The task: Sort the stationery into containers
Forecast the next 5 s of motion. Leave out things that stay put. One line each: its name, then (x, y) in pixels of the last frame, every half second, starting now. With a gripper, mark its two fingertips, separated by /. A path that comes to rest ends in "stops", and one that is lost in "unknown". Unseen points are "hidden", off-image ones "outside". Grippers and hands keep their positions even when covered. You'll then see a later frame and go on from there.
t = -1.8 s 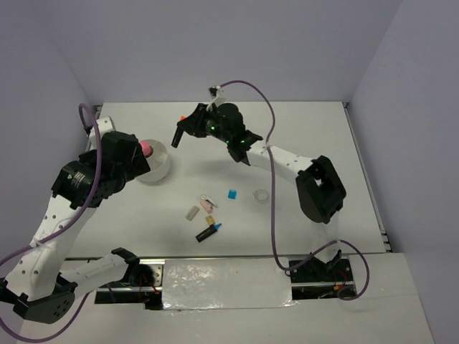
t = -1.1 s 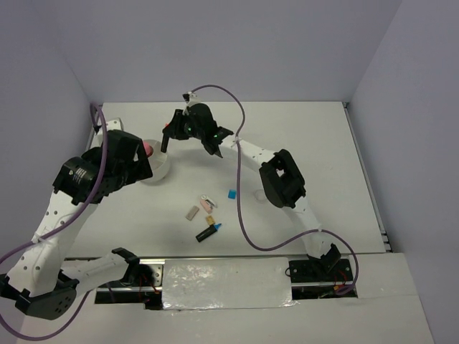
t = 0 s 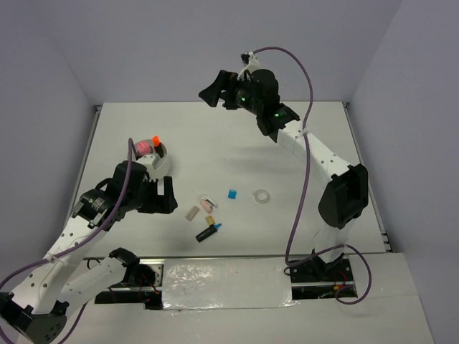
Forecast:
black highlighter with orange cap: (158, 146) (159, 148) (162, 151) (162, 153) stops
black highlighter with blue tip: (208, 232) (208, 232) (208, 232) (208, 232) (208, 232) (209, 233) (214, 235) hidden hidden hidden (188, 202)
robot's left gripper: (152, 202)/(176, 204) (167, 201)/(190, 205) (188, 202)/(208, 209) (192, 218)/(210, 226) (198, 223)/(213, 230) (199, 229)/(212, 236) (213, 238)/(219, 242) (218, 239)/(228, 245) (219, 239)/(225, 243) (203, 222)/(212, 224) (184, 209)/(193, 210)
robot's right gripper: (199, 95)/(218, 96) (219, 131)/(240, 131) (249, 142)/(272, 142) (255, 145)/(279, 145) (256, 149)/(280, 149) (255, 151)/(279, 152) (257, 152)/(279, 155) (258, 155)/(281, 158) (263, 156)/(285, 160) (251, 172)/(273, 178) (222, 183)/(238, 186)

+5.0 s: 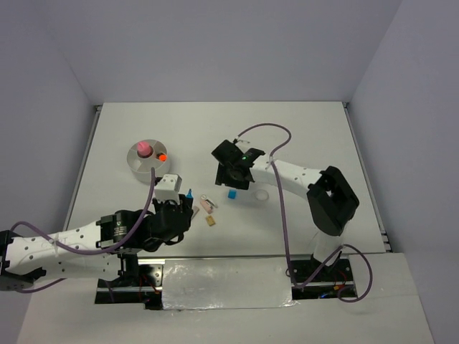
black highlighter with blue tip: (186, 202) (184, 202) (182, 201) (183, 202) (188, 201) (190, 197) (195, 201) (197, 204) stops
blue highlighter cap: (232, 194) (231, 193) (231, 192) (247, 191) (247, 191) (247, 191) (247, 191) (247, 191) (241, 182) (235, 171) (244, 180)
robot's right gripper: (222, 184)/(238, 186) (228, 194)/(241, 195) (228, 194)/(233, 192) (239, 201)/(250, 190) (228, 174)/(251, 177) (240, 176)/(253, 191) (243, 179)/(253, 195) (244, 184)/(253, 199) (242, 186)/(247, 192) (236, 175)/(243, 173) (233, 184)/(251, 173)

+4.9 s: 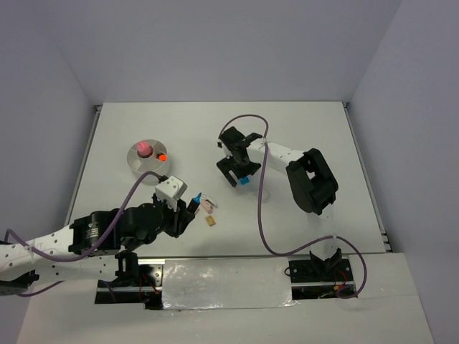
black highlighter with blue tip: (193, 205) (196, 206) (199, 207) (198, 209) (199, 211) (213, 208) (245, 194) (261, 184) (257, 181) (254, 178) (252, 172)
blue highlighter cap: (244, 180) (244, 180) (244, 180) (244, 181) (246, 177) hidden hidden (259, 136) (261, 145) stops
robot's left gripper: (188, 210)/(195, 214) (192, 209)/(200, 214) (194, 211)/(201, 216) (193, 213)/(199, 218) (194, 214)/(201, 219) (207, 212)/(214, 218) (254, 188)/(258, 194) (260, 185)/(262, 193) (257, 180)/(259, 188) (254, 177)/(255, 186) (251, 171)/(254, 179)
robot's right gripper: (235, 186)/(251, 175) (236, 174)/(256, 181) (239, 171)/(249, 181) (242, 178)/(250, 187) (245, 177)/(250, 181) (238, 144)/(244, 146) (245, 136)/(247, 131) (259, 138)/(261, 131) (259, 150)/(257, 143) stops

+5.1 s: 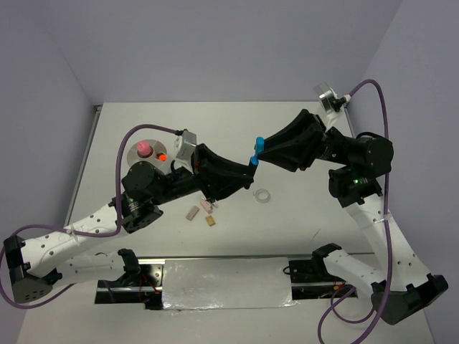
black highlighter with blue tip: (252, 171) (254, 165) (254, 154) (249, 136) (253, 128) (254, 129) (259, 127) (263, 133) (265, 151) stops
blue highlighter cap: (259, 146) (259, 145) (257, 136) (252, 118) (257, 110) (260, 111) (265, 110) (266, 114) (267, 132) stops
robot's left gripper: (251, 169)/(253, 178) (255, 163)/(257, 171) (257, 154)/(259, 163) (252, 136)/(256, 144) (251, 128)/(258, 135) (253, 128)/(260, 135) (254, 123)/(266, 135) (255, 131)/(269, 157) (258, 143)/(259, 171) (271, 160)/(271, 164) (271, 154)/(270, 163)
robot's right gripper: (258, 152)/(256, 144) (257, 150)/(255, 142) (257, 152)/(253, 137) (258, 141)/(263, 120) (263, 125)/(274, 114) (250, 121)/(260, 115) (254, 120)/(258, 117) (257, 127)/(259, 122) (261, 152)/(259, 146) stops

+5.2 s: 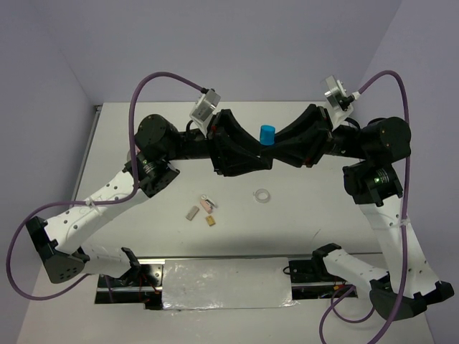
black highlighter with blue tip: (266, 153) (267, 152) (267, 153) (267, 152) (266, 152) (263, 161) (261, 169) (259, 168) (256, 163) (248, 164) (238, 165)
blue highlighter cap: (268, 135) (269, 132) (269, 133) (270, 133) (269, 135) (266, 144) (265, 153) (266, 153) (265, 148) (253, 149) (244, 150)
robot's left gripper: (272, 152)/(270, 165) (273, 155)/(272, 158) (271, 155)/(271, 158) (271, 154)/(271, 157) (271, 154)/(272, 157) (268, 164)/(268, 167) (263, 169)/(263, 172) (262, 171)/(262, 174) (260, 162)/(259, 164) (251, 164)/(251, 166) (233, 150)/(239, 164)
robot's right gripper: (261, 148)/(260, 142) (262, 145)/(262, 139) (259, 144)/(261, 124) (264, 138)/(266, 119) (261, 127)/(262, 126) (257, 144)/(257, 141) (257, 151)/(257, 148) (257, 152)/(257, 149) (255, 146)/(255, 142) (244, 146)/(245, 143) (238, 146)/(239, 144)

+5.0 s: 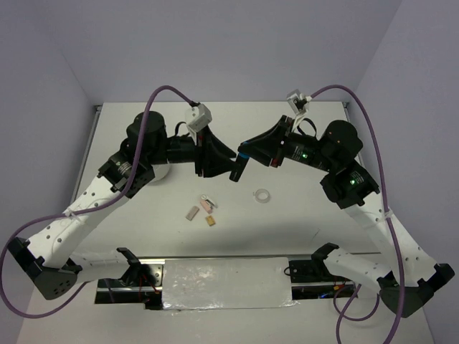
black highlighter with orange cap: hidden hidden (161, 156) (160, 158) (158, 161) (153, 165) (147, 168) (147, 168) hidden hidden hidden
black highlighter with blue tip: (239, 166) (218, 149) (177, 141) (162, 139) (159, 150) (156, 158) hidden hidden hidden hidden hidden
blue highlighter cap: (245, 151) (224, 137) (182, 131) hidden hidden (156, 163) hidden hidden hidden hidden hidden
small pink stapler: (208, 204) (208, 204) (208, 204) (208, 204) (208, 204) (208, 204) (208, 204) (208, 204) hidden (201, 196) (187, 181)
robot's left gripper: (236, 154)/(239, 165) (174, 149)/(198, 152) (122, 177)/(149, 166) (120, 178)/(149, 168) (123, 177)/(152, 169) (133, 187)/(160, 181) (161, 200)/(184, 198) (165, 192)/(190, 188) (163, 190)/(188, 185) (169, 185)/(192, 175) (182, 174)/(193, 167)
robot's right gripper: (238, 146)/(240, 144) (219, 132)/(222, 132) (173, 125)/(176, 125) (161, 124)/(163, 124) (152, 138)/(165, 137) (165, 135)/(179, 134) (210, 165)/(225, 162) (207, 207)/(222, 199) (207, 206)/(215, 201) (200, 200)/(205, 196) (187, 187)/(191, 181)

